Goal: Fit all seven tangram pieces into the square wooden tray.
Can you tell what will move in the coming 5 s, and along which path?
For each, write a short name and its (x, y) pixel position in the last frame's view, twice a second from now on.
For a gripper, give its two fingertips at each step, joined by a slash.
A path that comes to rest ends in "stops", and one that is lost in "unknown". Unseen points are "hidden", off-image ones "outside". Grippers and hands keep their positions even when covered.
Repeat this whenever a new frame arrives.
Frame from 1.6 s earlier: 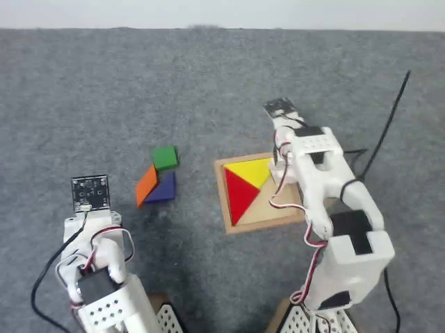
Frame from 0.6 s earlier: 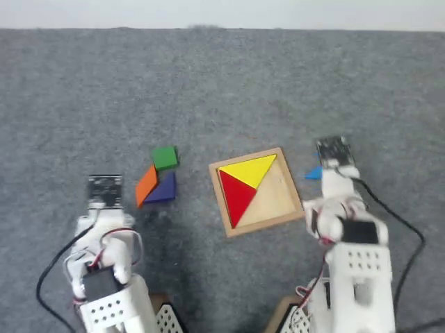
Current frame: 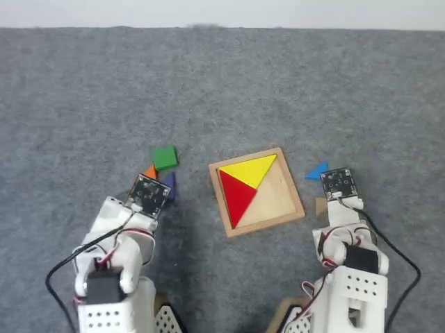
orange parallelogram: (146, 185) (143, 186) (140, 186) (138, 187) (139, 187) (143, 189) (161, 179) (210, 170) (256, 180) (269, 183) (269, 190)
dark blue triangle: (164, 191) (167, 193) (169, 194) (172, 195) (172, 195) (172, 195) (172, 195) (173, 195) (173, 195) hidden (173, 195)
left gripper: (126, 222)/(136, 226) (127, 208)/(139, 216) (129, 195)/(143, 206) (130, 181)/(146, 196) (133, 180)/(151, 196) (138, 181)/(155, 192) (156, 172)/(172, 182) (203, 163)/(220, 170) (249, 173)/(266, 176) (261, 172)/(279, 174) (261, 167)/(281, 172)

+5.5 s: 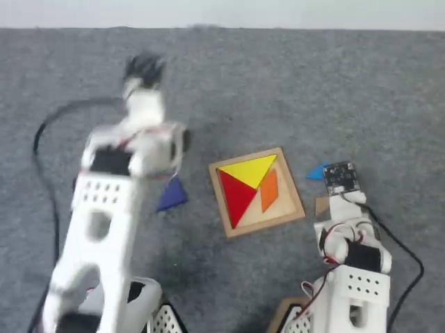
orange parallelogram: (269, 190) hidden hidden (276, 182) (276, 178) stops
left gripper: (157, 148)/(186, 144) (135, 185)/(161, 182) (131, 182)/(157, 179) (127, 179)/(153, 175) stops
right gripper: (333, 229)/(341, 228) (266, 210)/(273, 206) (269, 196)/(276, 192) (271, 181)/(279, 177) (279, 169)/(286, 166) (303, 179)/(315, 179) (313, 197)/(333, 200) (313, 202)/(334, 207) (309, 191)/(327, 194) (300, 174)/(316, 173) (302, 180)/(318, 179)

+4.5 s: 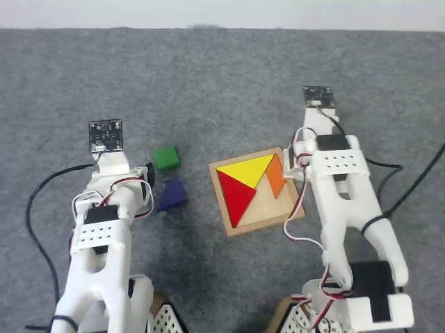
right gripper: (300, 174)/(316, 173) (302, 180)/(318, 179) (305, 187)/(320, 184) (305, 184)/(320, 182) (280, 180)/(295, 176) (264, 183)/(278, 179) (264, 186)/(278, 182) (260, 184)/(274, 180) (254, 184)/(268, 181) (255, 186)/(270, 182) (257, 189)/(273, 185)

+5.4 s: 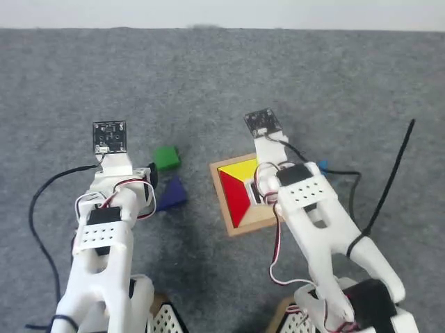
left gripper: (129, 180)/(154, 176) (129, 180)/(154, 176) (129, 180)/(155, 176) (130, 184)/(156, 183) (131, 186)/(159, 189) (135, 177)/(164, 179) (146, 167)/(176, 164) (156, 159)/(186, 152) (157, 157)/(185, 155) (158, 155)/(184, 157) (168, 157)/(192, 163)
right gripper: (260, 193)/(277, 188) (264, 186)/(281, 182) (278, 190)/(296, 187) (306, 207)/(324, 207) (322, 218)/(340, 220) (323, 219)/(341, 221) (321, 219)/(339, 220) stops

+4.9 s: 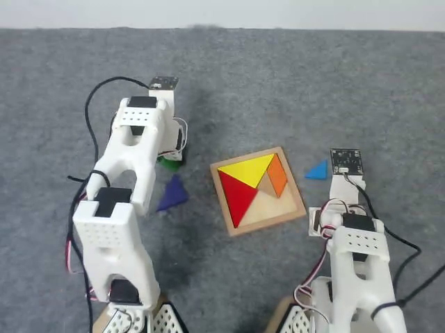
green square: (171, 158) hidden hidden hidden (269, 214) (271, 212) (272, 210) (271, 209) (268, 206) (265, 204) (264, 203)
left gripper: (159, 154)/(183, 159) (207, 169)/(229, 177) (247, 182)/(267, 194) (252, 191)/(273, 203) (257, 200)/(279, 213) (253, 198)/(276, 209) (251, 202)/(271, 213) (238, 202)/(256, 213) (204, 189)/(224, 199) (171, 177)/(192, 185) (154, 182)/(176, 187)
right gripper: (317, 220)/(335, 221) (327, 223)/(346, 226) (336, 225)/(354, 229) (335, 224)/(353, 228) (335, 224)/(353, 227) (334, 223)/(353, 227) (334, 223)/(353, 227) (334, 223)/(352, 227) (333, 223)/(351, 227) stops

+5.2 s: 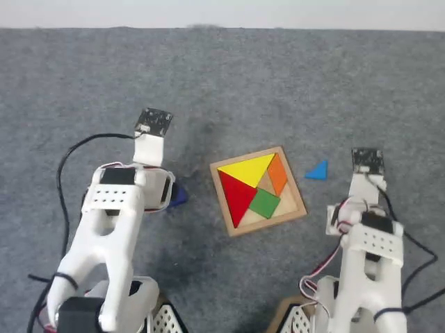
small light blue triangle: (319, 172) (319, 172) (319, 172) (317, 172) (318, 181) (317, 182) (317, 182) (315, 185) (311, 190) (310, 189) (313, 183)
left gripper: (152, 189)/(175, 193) (138, 187)/(160, 188) (128, 184)/(150, 185) (130, 184)/(152, 185) (131, 186)/(153, 187) stops
right gripper: (334, 219)/(352, 221) (319, 188)/(340, 193) (308, 165)/(330, 171) (308, 164)/(328, 171) (315, 168)/(333, 175) (305, 178)/(326, 182) (306, 179)/(327, 183) (304, 181)/(324, 183) (301, 184)/(321, 183) stops

